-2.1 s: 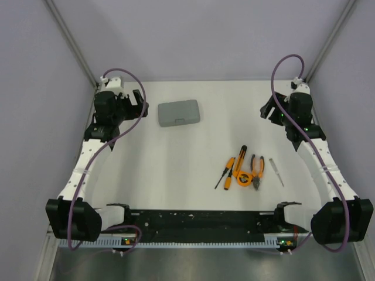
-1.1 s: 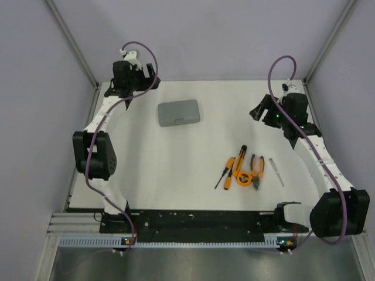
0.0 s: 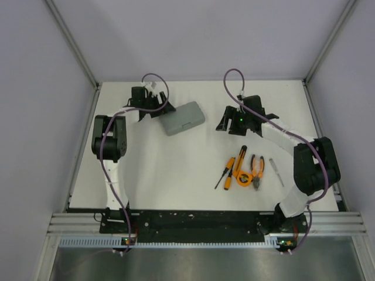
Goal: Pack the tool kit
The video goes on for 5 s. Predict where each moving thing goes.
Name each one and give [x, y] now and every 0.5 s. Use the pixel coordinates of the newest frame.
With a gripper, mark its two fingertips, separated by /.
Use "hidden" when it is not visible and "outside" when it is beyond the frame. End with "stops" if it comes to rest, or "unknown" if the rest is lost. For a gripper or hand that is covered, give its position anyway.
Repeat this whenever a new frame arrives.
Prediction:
grey plastic tool case: [182, 118] [187, 128] [184, 129] [183, 130] [183, 132] [182, 141] stops
robot's left gripper: [165, 113]/[175, 109] [170, 134]/[178, 130] [166, 144]/[173, 140] [159, 125]/[171, 121] [166, 133]/[174, 129] [164, 149]/[172, 144] [159, 134]/[172, 127] [164, 144]/[174, 138] [167, 144]/[173, 140] stops
robot's right gripper: [217, 129]/[229, 132] [202, 127]/[212, 131] [190, 132]/[197, 134] [190, 133]/[201, 136] [190, 130]/[197, 132] [190, 139]/[195, 140] [193, 135]/[203, 137] [195, 139]/[201, 140] [193, 138]/[197, 139] stops

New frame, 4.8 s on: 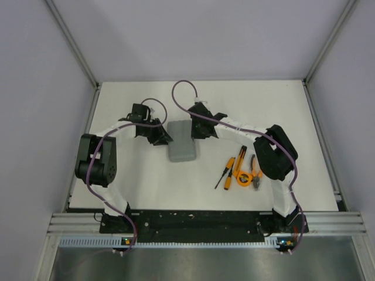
grey plastic tool case: [182, 141] [185, 141] [185, 141] [185, 140] [184, 140] [184, 140] [184, 140] [184, 140] [184, 140] [187, 141] [193, 139]
robot's left gripper: [168, 143]/[172, 141] [171, 144]/[174, 141] [171, 143]/[174, 141] [166, 146]/[173, 140] [166, 145]/[173, 140] [167, 145]/[173, 141] [168, 145]/[174, 141] [168, 145]/[174, 141] [168, 145]/[174, 141] [166, 138]/[176, 132] [174, 131]/[184, 123]
robot's right gripper: [195, 137]/[195, 137] [200, 135]/[200, 135] [222, 139]/[222, 139] [201, 133]/[209, 131] [196, 136]/[202, 135] [197, 135]/[199, 135] [198, 133]/[201, 132] [199, 133]/[202, 132] [197, 133]/[199, 133] [201, 135]/[201, 135] [202, 129]/[203, 129]

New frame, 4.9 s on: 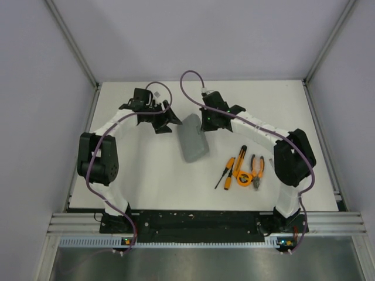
grey plastic tool case: [193, 139] [195, 139] [193, 141] [191, 142] [189, 142] [187, 143] stops
orange-handled screwdriver: [226, 172] [226, 172] [226, 172] [226, 172] [226, 172] [226, 172] [226, 172] [226, 172] [227, 173] [225, 168] [206, 149]
robot's left gripper: [172, 131]/[182, 123] [179, 133]/[189, 125] [179, 134]/[189, 125] [169, 137]/[179, 130] [156, 143]/[168, 137] [149, 143]/[164, 136] [146, 128]/[163, 121] [144, 127]/[159, 121] [134, 120]/[152, 114] [138, 121]/[155, 115] [142, 122]/[157, 116]
robot's right gripper: [203, 128]/[203, 128] [201, 128]/[202, 128] [203, 127]/[203, 126] [210, 129]/[210, 129] [214, 133]/[215, 133] [210, 136]/[222, 137] [225, 138]/[234, 140] [228, 158]/[234, 160] [227, 163]/[232, 165] [226, 160]/[229, 161] [204, 132]/[207, 132]

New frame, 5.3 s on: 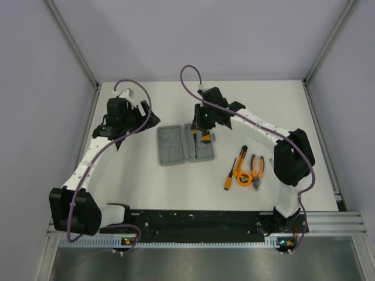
orange-handled screwdriver: [195, 139] [184, 140] [176, 141] stops
robot's left gripper: [145, 125]/[159, 120] [150, 131]/[163, 125] [152, 136]/[165, 130] [154, 136]/[166, 130] [154, 136]/[166, 130] [150, 138]/[163, 132] [150, 140]/[162, 134] [150, 141]/[163, 135] [151, 141]/[163, 135] [159, 135]/[167, 129] [173, 124]/[177, 121]
robot's right gripper: [193, 129]/[196, 128] [184, 128]/[186, 127] [172, 131]/[174, 131] [172, 131]/[175, 131] [173, 132]/[176, 132] [175, 130]/[177, 131] [172, 130]/[175, 131] [172, 132]/[174, 133] [171, 131]/[178, 131] [176, 125]/[181, 125] [183, 139]/[186, 139]

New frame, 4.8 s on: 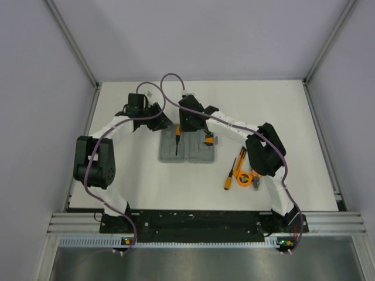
robot's left gripper: [168, 126]/[172, 123] [175, 127]/[179, 125] [175, 133]/[178, 131] stops
robot's right gripper: [181, 130]/[185, 130] [177, 143]/[180, 143] [175, 146]/[176, 145] [176, 149]/[176, 149] [176, 151]/[176, 151] [175, 151]/[176, 151] [176, 145]/[178, 145] [180, 150]/[181, 150] stops

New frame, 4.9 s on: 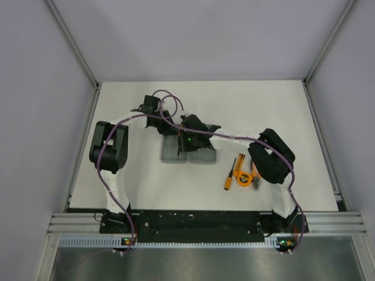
grey plastic tool case: [189, 144] [189, 144] [189, 144] [189, 144] [188, 144] [190, 144] [197, 146] [201, 148] [202, 148] [200, 149] [199, 149]
orange-handled screwdriver: [179, 139] [179, 139] [179, 139] [179, 139] [179, 139] [180, 140] [187, 142] [191, 145] [191, 146] stops
robot's left gripper: [178, 133]/[179, 132] [178, 133]/[179, 132] [178, 133]/[179, 132] [178, 133]/[179, 132] [178, 133]/[179, 133] [178, 133]/[178, 133] [185, 136]/[186, 136] [188, 140]/[191, 138] [189, 141]/[191, 139] [186, 142]/[194, 136] [181, 138]/[191, 131]
robot's right gripper: [180, 150]/[183, 150] [178, 151]/[180, 150] [178, 153]/[179, 153] [178, 153]/[179, 153] [178, 154]/[178, 154] [178, 153]/[178, 153] [189, 156]/[189, 156] [193, 157]/[195, 157] [192, 153]/[194, 153] [200, 149]/[204, 148] [222, 157]/[230, 158]

